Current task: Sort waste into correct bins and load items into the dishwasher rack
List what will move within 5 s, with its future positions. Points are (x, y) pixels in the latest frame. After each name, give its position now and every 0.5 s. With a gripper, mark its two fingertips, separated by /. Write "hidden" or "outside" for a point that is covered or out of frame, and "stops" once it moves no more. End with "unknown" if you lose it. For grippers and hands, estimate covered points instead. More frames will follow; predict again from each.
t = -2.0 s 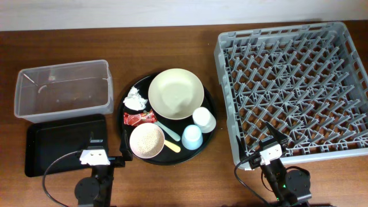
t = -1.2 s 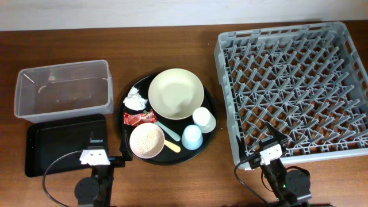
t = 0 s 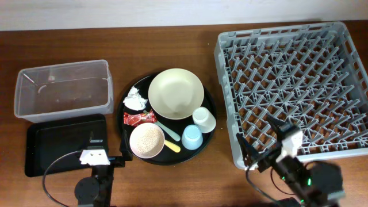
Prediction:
white cup: (204, 120) (204, 120) (204, 120) (204, 121) (207, 118) hidden (354, 125) (356, 126) (353, 117) (358, 114) (357, 114)
robot's right gripper: (238, 132)/(266, 116) (212, 100)/(238, 93) (186, 119)/(212, 110) (192, 119)/(209, 113) (197, 116)/(213, 111) (249, 89)/(270, 88) (349, 101)/outside (365, 116)/outside (361, 104)/outside outside (366, 103)/outside

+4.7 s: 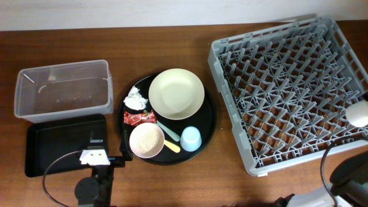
white cup: (361, 113) (355, 115) (352, 118) (352, 118) (349, 122) (336, 137) stops
light blue cup: (191, 139) (191, 139) (191, 139) (191, 139) (191, 139) (191, 139) (191, 137) (193, 135) (193, 135) (193, 134) (194, 132)
cream plate: (176, 94) (176, 94) (176, 94) (176, 94) (176, 94) (175, 94) (173, 93) (170, 93) stops
robot's right gripper: (367, 100)/outside (359, 100)/outside (326, 80)/(345, 94) (251, 110)/(257, 110) (239, 131)/(239, 131) (222, 119)/(231, 118) (177, 128)/(197, 115) (177, 144)/(191, 126) (183, 135)/(199, 119) (186, 135)/(204, 119) (185, 135)/(201, 120)

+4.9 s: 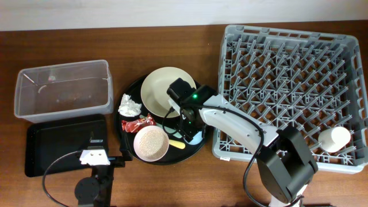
light blue cup: (193, 133) (197, 129) (200, 126) hidden (311, 127) (305, 127) (299, 128) stops
robot's right gripper: (186, 135)/(201, 121) (186, 133)/(198, 121) (194, 114)/(211, 102) (277, 92)/(298, 95) (312, 112)/(331, 122) (296, 124)/(314, 133) (295, 122)/(313, 132) (246, 84)/(271, 81) (182, 114)/(202, 107) (183, 106)/(198, 105) (186, 107)/(193, 107)

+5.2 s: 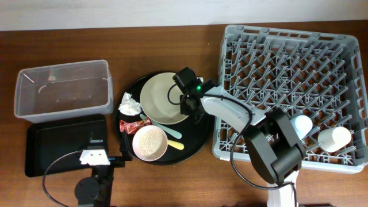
cream plate: (167, 98) (179, 88) (235, 57) (352, 49) hidden hidden (331, 66) (317, 76) stops
robot's right gripper: (191, 108)/(195, 107) (203, 88)/(203, 88) (273, 56)/(273, 56) outside outside outside (317, 41)/(334, 33) (228, 52)/(250, 38) (193, 98)/(209, 94) (180, 105)/(198, 96) (192, 69)/(220, 60)

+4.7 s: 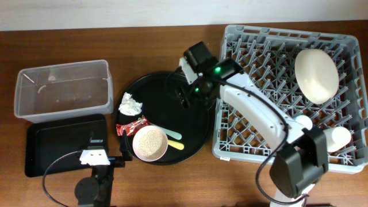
pink bowl: (150, 143) (150, 143) (150, 143) (150, 143) (150, 141) (151, 138) (151, 138) (150, 137) (118, 131) (77, 142) (58, 147)
rice grains: (151, 143) (151, 143) (151, 143) (151, 143) (151, 141) (152, 138) (152, 138) (151, 137) (118, 135) (78, 145) (68, 150)
robot's left gripper: (93, 132)/(124, 130) (92, 124)/(126, 126) (107, 122)/(136, 122) (121, 143)/(141, 139) (127, 146)/(141, 146) (126, 136)/(142, 137) (133, 140)/(140, 140) (136, 137)/(136, 137) (100, 135)/(100, 135) (56, 150)/(56, 150) (32, 155)/(32, 155)
robot's right gripper: (180, 99)/(199, 91) (201, 63)/(231, 55) (199, 66)/(229, 59) (199, 66)/(229, 59) (200, 67)/(229, 60) (200, 67)/(229, 60) (200, 67)/(229, 60) (200, 68)/(230, 61) (200, 68)/(230, 61) (201, 71)/(230, 64) (201, 71)/(230, 64)

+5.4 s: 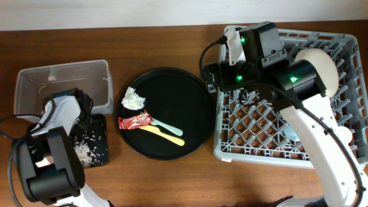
pink bowl: (53, 148) (55, 147) (58, 145) (62, 142) (61, 136) (63, 130) (76, 125) (148, 95) (164, 104) (179, 112) (179, 112)
rice grains: (76, 152) (78, 151) (80, 150) (83, 149) stops
robot's left gripper: (36, 155)/(36, 155) (34, 147)/(34, 147) (48, 133)/(48, 133) (51, 128)/(51, 128) (54, 123)/(54, 123) (50, 126)/(50, 126) (64, 123)/(64, 123) (130, 95)/(130, 95) (162, 107)/(172, 108) (98, 78)/(118, 73) (56, 88)/(91, 77)
robot's right gripper: (202, 75)/(232, 68) (202, 75)/(232, 68) (202, 75)/(232, 68) (202, 76)/(232, 68) (202, 76)/(232, 69) (202, 76)/(232, 69) (202, 76)/(232, 68) (203, 75)/(232, 68) (216, 76)/(246, 72) (195, 101)/(216, 97) (186, 117)/(198, 111)

